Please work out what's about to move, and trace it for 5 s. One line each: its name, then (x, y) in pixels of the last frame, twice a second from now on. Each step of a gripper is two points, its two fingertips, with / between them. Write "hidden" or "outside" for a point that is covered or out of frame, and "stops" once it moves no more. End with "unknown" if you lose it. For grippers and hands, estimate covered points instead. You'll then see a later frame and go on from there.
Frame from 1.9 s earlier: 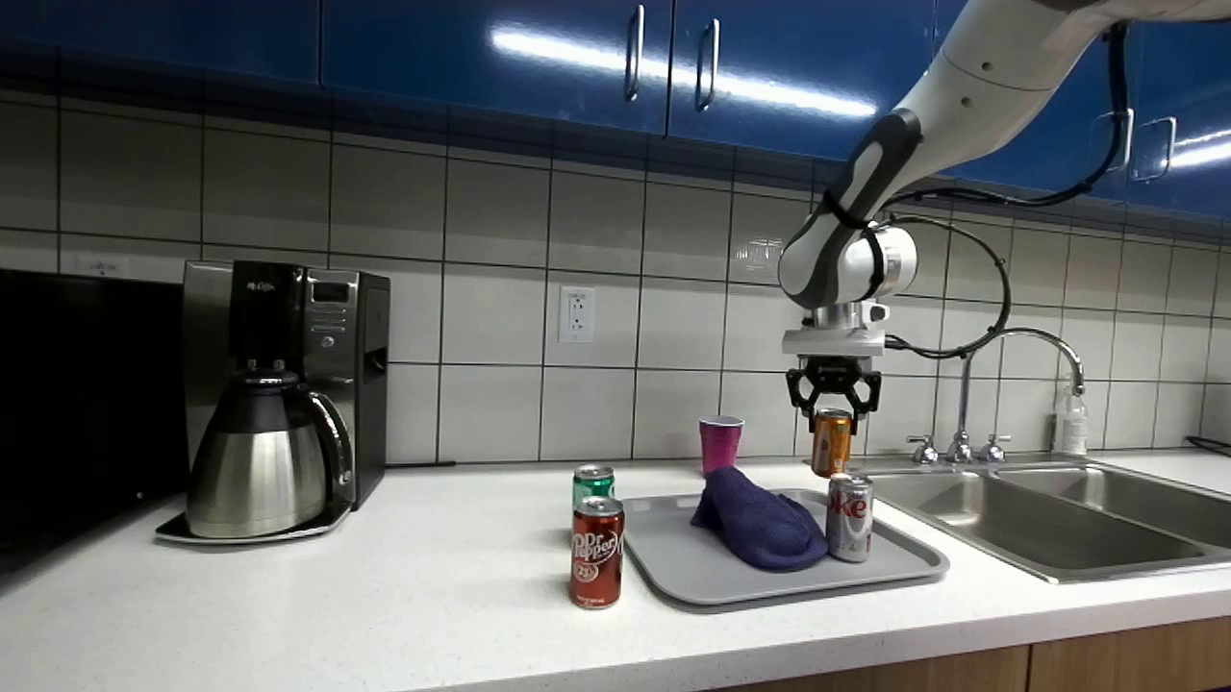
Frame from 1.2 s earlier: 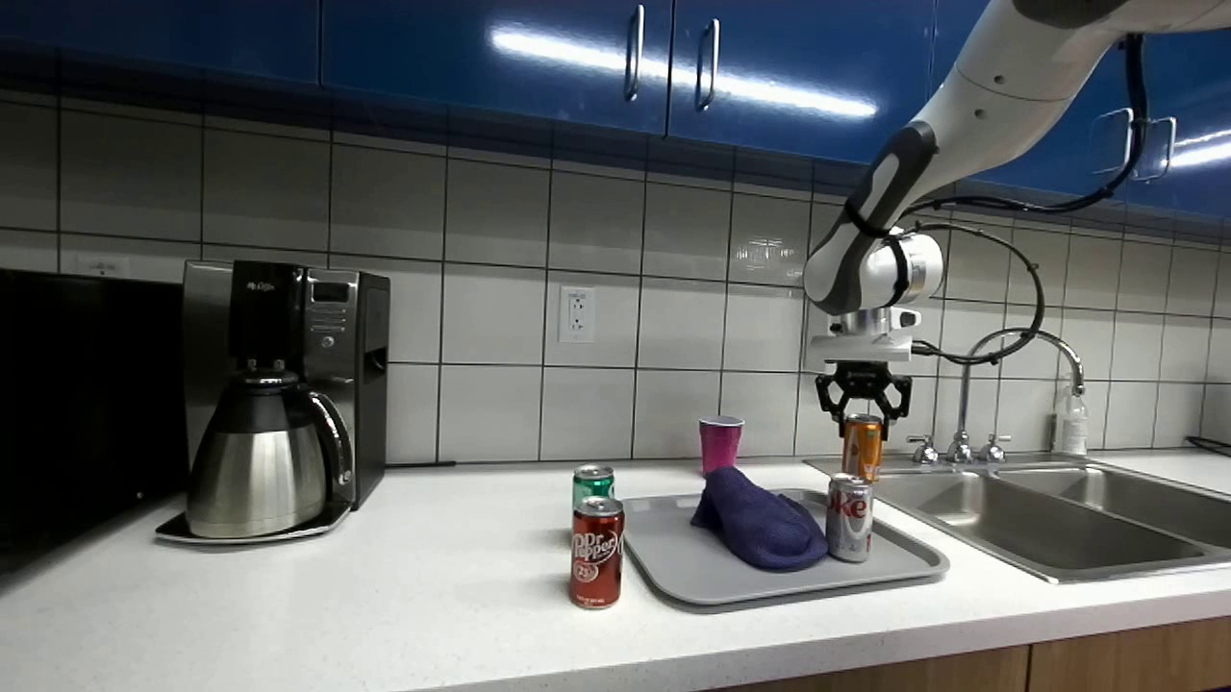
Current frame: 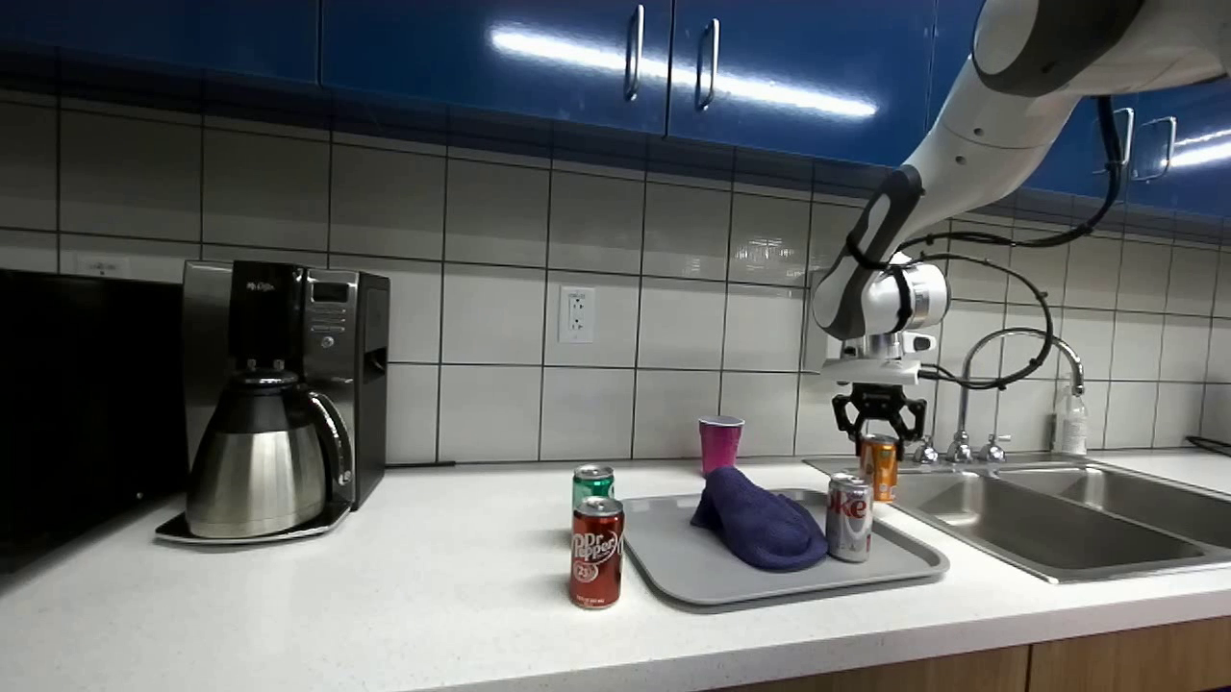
gripper: (900, 459)/(863, 455) (900, 467)/(863, 463) (907, 459)/(853, 453) (903, 451)/(849, 445) (890, 441)/(836, 435) (874, 441)/(818, 435) (867, 449)/(808, 443) (876, 463)/(813, 456) (886, 476)/(821, 469) (892, 489)/(825, 483) (895, 495)/(826, 489)

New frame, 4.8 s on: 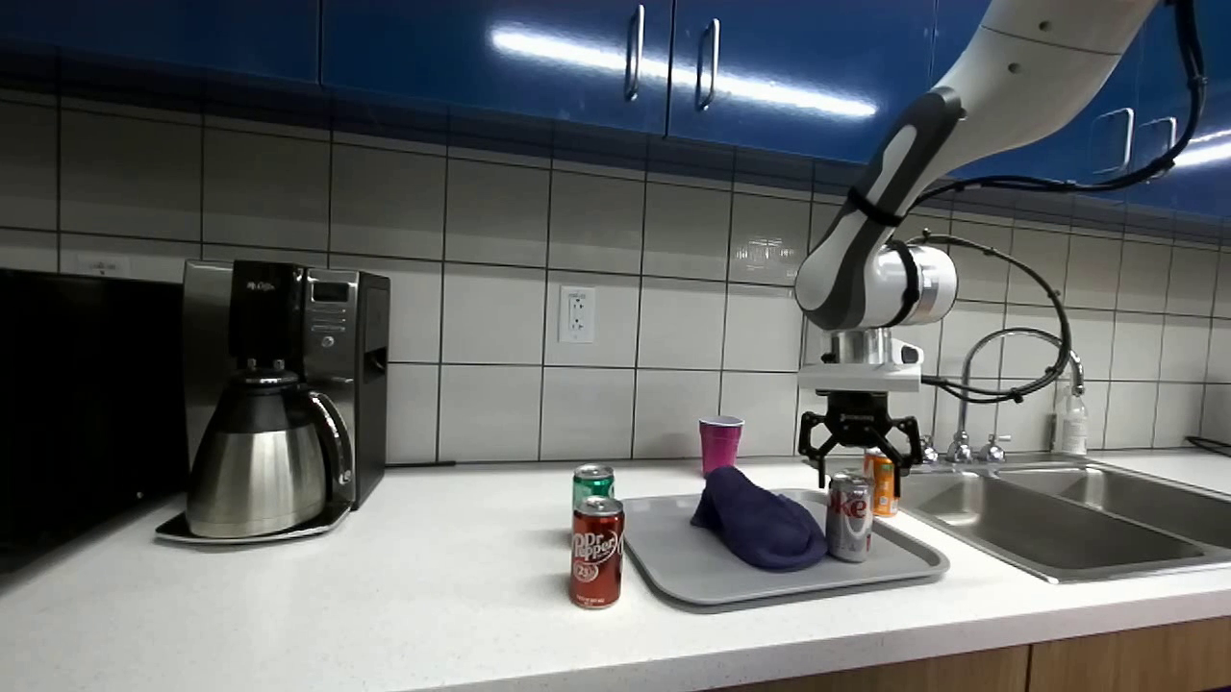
silver Diet Coke can: (848, 517) (854, 518) (859, 519) (854, 494) (864, 473) (889, 473) (925, 477) (953, 485) (971, 492) (977, 503) (980, 513)
gripper: (895, 494)/(826, 488) (893, 497)/(831, 491) (887, 499)/(840, 495) (881, 477)/(835, 472) (892, 456)/(846, 449) (921, 457)/(874, 449) (955, 460)/(907, 451) (985, 467)/(935, 458) (1002, 475)/(952, 465) (1008, 487)/(957, 478) (1007, 495)/(958, 486)

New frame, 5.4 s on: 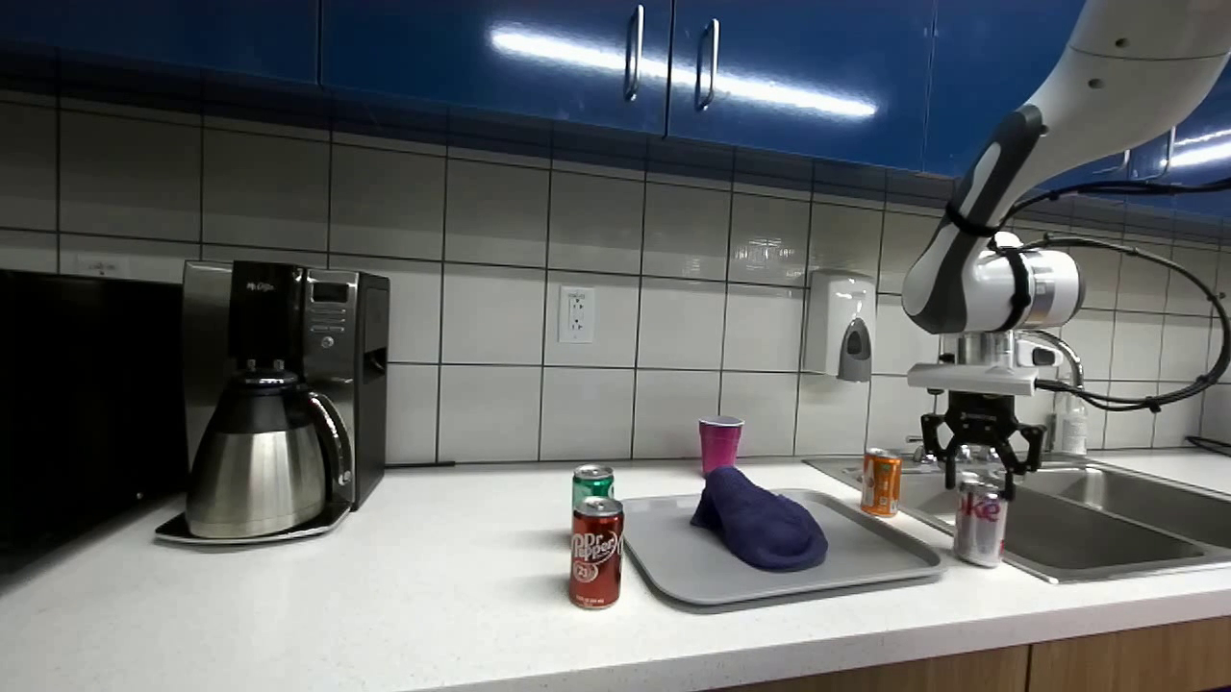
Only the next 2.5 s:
gripper: (1009, 498)/(954, 489) (1015, 488)/(942, 475) (1008, 481)/(936, 468) (989, 469)/(917, 457) (958, 458)/(884, 448) (918, 452)/(843, 441)

